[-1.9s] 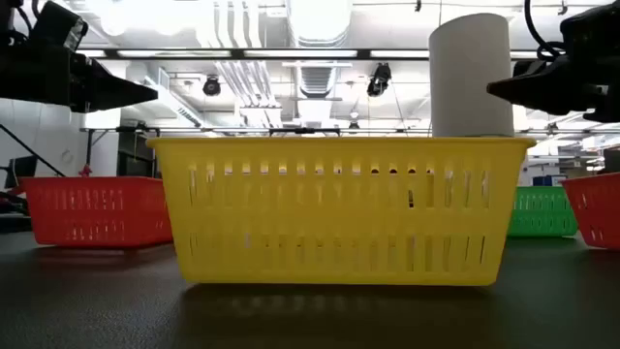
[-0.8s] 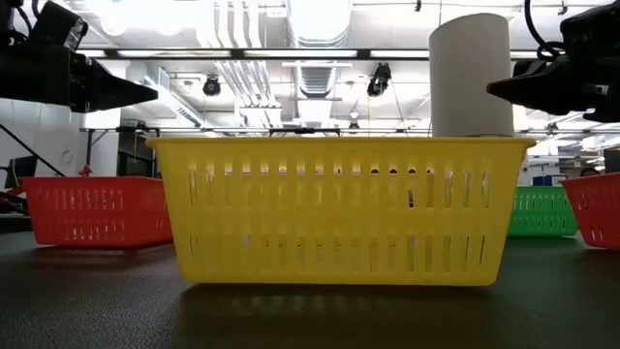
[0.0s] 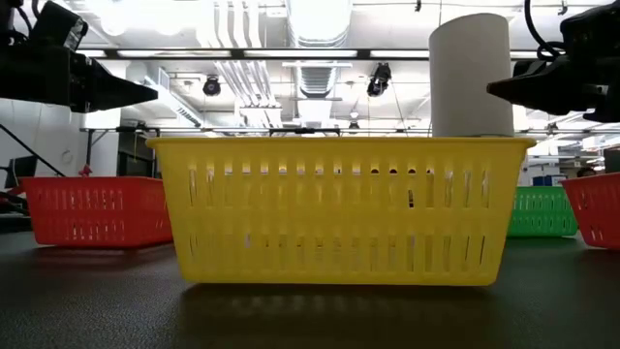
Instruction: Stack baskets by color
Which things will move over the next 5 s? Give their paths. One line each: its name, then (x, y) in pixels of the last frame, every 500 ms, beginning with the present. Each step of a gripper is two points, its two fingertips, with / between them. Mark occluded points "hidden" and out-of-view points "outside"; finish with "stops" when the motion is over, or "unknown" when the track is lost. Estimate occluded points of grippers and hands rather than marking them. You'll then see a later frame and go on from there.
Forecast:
left gripper: (157, 95)/(155, 93) (157, 95)/(155, 93) (157, 95)/(155, 93) (157, 93)/(155, 92) (157, 82)/(155, 84) (157, 59)/(155, 62) (156, 31)/(154, 35) (154, 10)/(152, 15) (151, 6)/(150, 11) (148, 1)/(145, 2) (140, 0)/(137, 0)
right gripper: (487, 88)/(489, 86) (487, 88)/(489, 86) (487, 88)/(489, 86) (488, 74)/(489, 76) (487, 65)/(487, 70) (480, 63)/(479, 68) (470, 43)/(469, 48) (451, 19)/(450, 22) (410, 0)/(409, 0) (378, 22)/(381, 25) (366, 44)/(371, 49)

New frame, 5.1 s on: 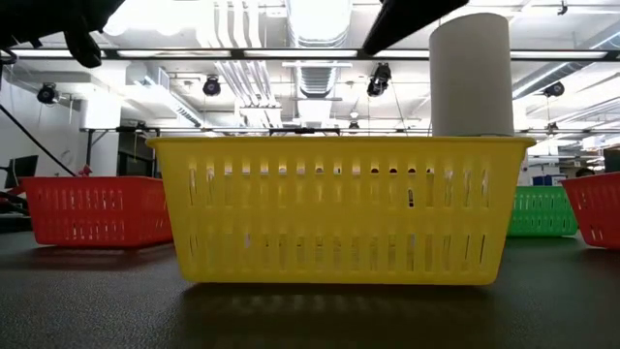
right gripper: (364, 48)/(369, 53) (330, 28)/(333, 45) (314, 34)/(318, 47) (303, 42)/(308, 55) (299, 55)/(306, 73) (296, 69)/(304, 90) (297, 90)/(306, 112) (307, 125)/(313, 138) (316, 160)/(320, 165) (318, 156)/(321, 156) (305, 116)/(309, 117)

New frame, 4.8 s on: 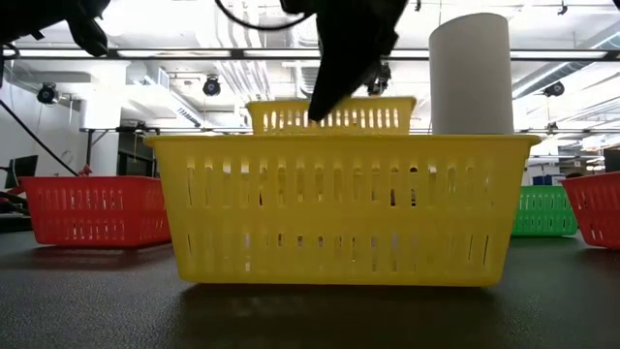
yellow slotted plastic basket: (331, 132) (308, 122) (321, 155) hidden hidden hidden hidden hidden hidden hidden hidden
left gripper: (136, 0)/(133, 0) (137, 0)/(134, 0) (137, 0)/(134, 0) (137, 0)/(134, 0) (138, 0)/(135, 0) (138, 0)/(135, 0) (141, 0)/(138, 0) (143, 0)/(140, 0) (149, 9)/(146, 9) (156, 31)/(153, 33) (170, 34)/(167, 38)
right gripper: (312, 118)/(317, 119) (294, 112)/(297, 113) (301, 145)/(305, 146) (304, 165)/(307, 166) (306, 182)/(309, 183) (307, 176)/(311, 178) (319, 137)/(323, 140) (331, 98)/(335, 101) (357, 75)/(360, 79) (386, 69)/(388, 73) (408, 67)/(409, 71)

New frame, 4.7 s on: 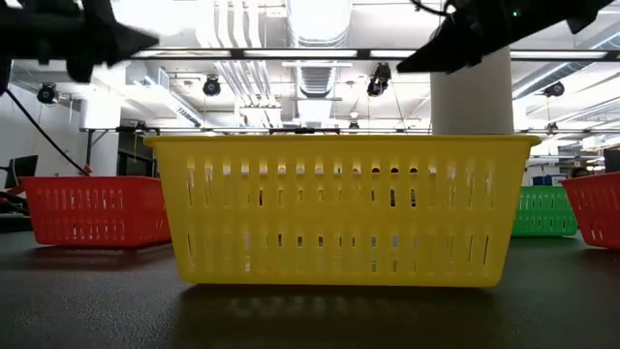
left gripper: (159, 40)/(156, 43) (178, 31)/(175, 35) (196, 22)/(194, 26) (215, 13)/(213, 18) (254, 21)/(252, 26) (253, 67)/(249, 73) (266, 47)/(263, 51) (259, 47)/(256, 50) (245, 34)/(242, 37) stops
right gripper: (397, 67)/(399, 71) (415, 67)/(416, 71) (433, 67)/(433, 71) (451, 67)/(450, 72) (449, 50)/(447, 55) (436, 78)/(435, 82) (392, 106)/(395, 110) (378, 118)/(381, 121) (377, 147)/(378, 148) (372, 173)/(371, 173) (370, 188)/(368, 188)

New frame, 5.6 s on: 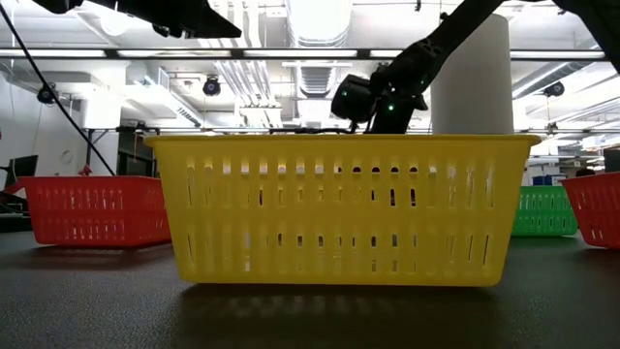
green slotted plastic basket: hidden hidden (387, 156) (450, 124) (515, 142) (523, 163) (520, 180) (514, 200) stops
left gripper: (241, 33)/(238, 36) (241, 33)/(238, 36) (241, 34)/(238, 37) (242, 33)/(239, 36) (244, 29)/(241, 32) (244, 27)/(241, 30) (244, 30)/(241, 33) (244, 31)/(241, 35) (243, 38)/(239, 42) (243, 57)/(239, 62) (245, 85)/(240, 90)
right gripper: (374, 202)/(371, 202) (368, 189)/(368, 189) (379, 147)/(381, 147) (438, 114)/(441, 113) (509, 128)/(511, 127) (517, 153)/(518, 152) (507, 163)/(502, 162) (491, 142)/(481, 140) (442, 102)/(440, 104) (416, 83)/(418, 87) (420, 87)/(422, 90)

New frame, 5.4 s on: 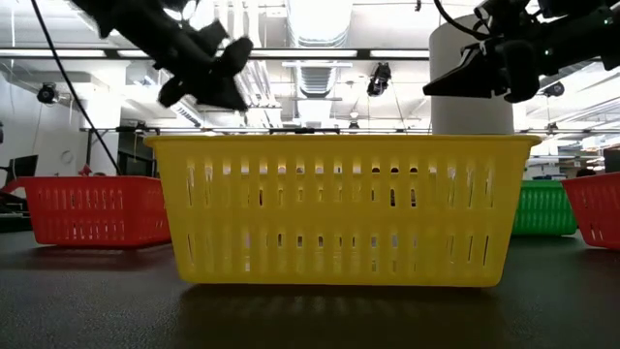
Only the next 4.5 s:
left gripper: (247, 108)/(241, 111) (221, 161)/(216, 161) (213, 172)/(214, 171) (209, 174)/(214, 172) (203, 184)/(212, 180) (201, 189)/(210, 185) (190, 202)/(202, 198) (188, 209)/(196, 208) (194, 202)/(197, 201) (201, 188)/(203, 187)
right gripper: (423, 89)/(425, 93) (423, 89)/(425, 93) (423, 88)/(424, 91) (422, 87)/(424, 91) (422, 87)/(424, 91) (418, 72)/(420, 77) (408, 82)/(410, 87) (399, 87)/(401, 92) (393, 83)/(396, 88) (390, 77)/(393, 81)

